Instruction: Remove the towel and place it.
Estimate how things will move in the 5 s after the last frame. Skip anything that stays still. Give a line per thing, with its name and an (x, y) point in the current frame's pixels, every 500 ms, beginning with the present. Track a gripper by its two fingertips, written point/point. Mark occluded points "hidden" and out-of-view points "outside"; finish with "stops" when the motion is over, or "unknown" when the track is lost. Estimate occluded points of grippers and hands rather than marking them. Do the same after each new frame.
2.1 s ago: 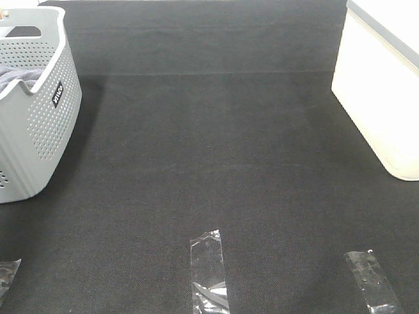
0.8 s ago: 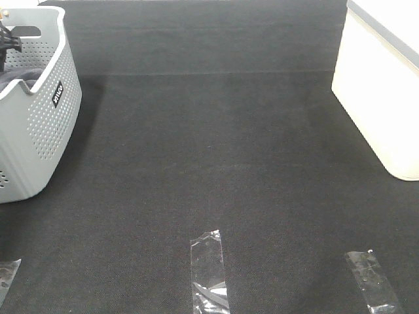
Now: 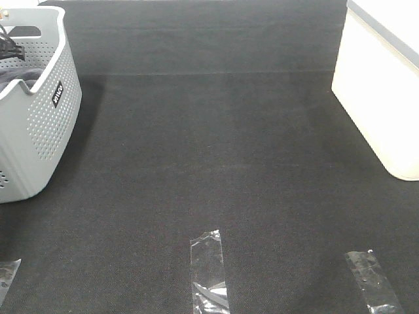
gray towel: (13, 82) (11, 69) (16, 42) (62, 37) (122, 56) (134, 65) (140, 69) stops
right gripper: outside outside outside outside outside (337, 164)/(362, 120) (314, 153)/(335, 116) (271, 150)/(285, 121) (243, 147)/(256, 122) (227, 144)/(244, 121) (212, 141)/(232, 120)

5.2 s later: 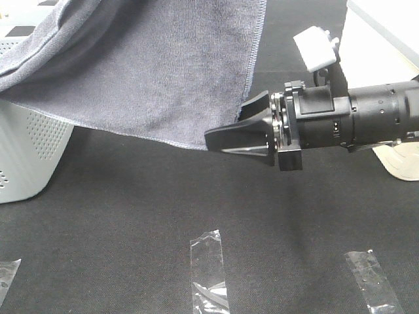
gray towel: (143, 67) (146, 69) (154, 72) (189, 76) (193, 66) (197, 55) (216, 39) (233, 34) (213, 52) (218, 57) (227, 86)
right gripper: (206, 140)/(227, 120) (209, 131)/(210, 127) (239, 98)/(239, 93) (354, 17)/(352, 13) outside outside outside outside outside outside (341, 48)/(346, 49)

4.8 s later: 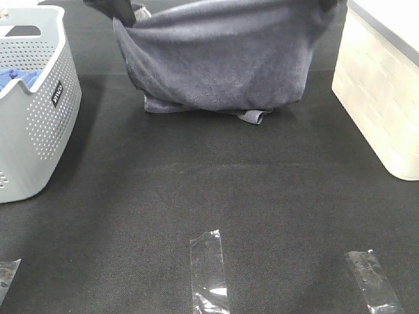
gray towel: (221, 60) (235, 124) (234, 203) (226, 225) (222, 228) stops
left gripper: (126, 26)/(132, 26) (134, 137)/(142, 136) (118, 293)/(128, 292) outside outside (68, 302)/(149, 303) (64, 142)/(143, 149) (90, 105)/(137, 111) (107, 115)/(147, 116) (113, 120)/(150, 121) (113, 120)/(150, 121)
right gripper: (323, 10)/(328, 10) (368, 104)/(373, 107) (414, 226)/(418, 229) outside outside (411, 261)/(418, 266) (358, 137)/(401, 138) (316, 91)/(351, 90) (281, 90)/(304, 89) (262, 118)/(280, 116) (258, 111)/(274, 109)

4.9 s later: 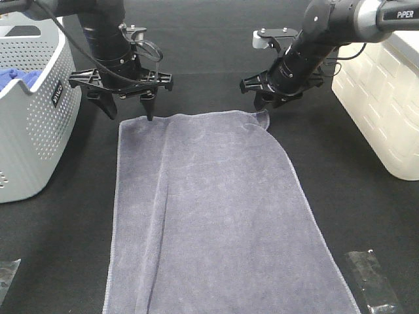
gray towel: (222, 228) (222, 228) (222, 227) (223, 222) (223, 222) (223, 222) (223, 218) (224, 211) (224, 201) (207, 185) (211, 198)
left gripper: (113, 120)/(150, 121) (114, 118)/(151, 120) (113, 118)/(149, 120) (105, 121)/(140, 124) (107, 133)/(138, 133) (120, 131)/(135, 132) (129, 120)/(135, 120) (133, 99)/(138, 99) (135, 72)/(139, 71) (132, 47)/(136, 45) (145, 72)/(149, 71)
right gripper: (258, 110)/(275, 108) (261, 120)/(268, 118) (266, 119)/(270, 118) (278, 102)/(282, 102) (279, 103)/(282, 102) (279, 103)/(282, 102) (281, 94)/(284, 93) (284, 77)/(287, 76) (286, 57)/(289, 56) (268, 52)/(272, 51) (269, 65)/(272, 63)

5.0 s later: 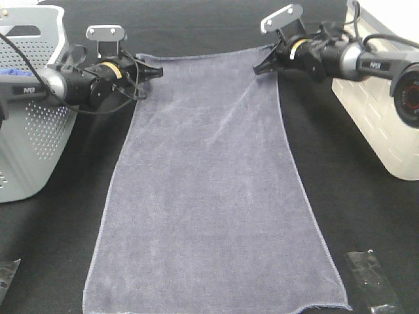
left gripper: (145, 72)/(149, 71) (139, 74)/(148, 55) (121, 71)/(148, 53) (103, 68)/(148, 52) (96, 64)/(147, 51) (109, 80)/(150, 70) (107, 40)/(148, 25) outside outside outside outside
right gripper: (269, 65)/(272, 63) (265, 79)/(263, 68) (271, 76)/(282, 67) (278, 72)/(303, 65) (278, 68)/(315, 64) (277, 78)/(314, 74) (274, 88)/(311, 84) outside outside outside outside

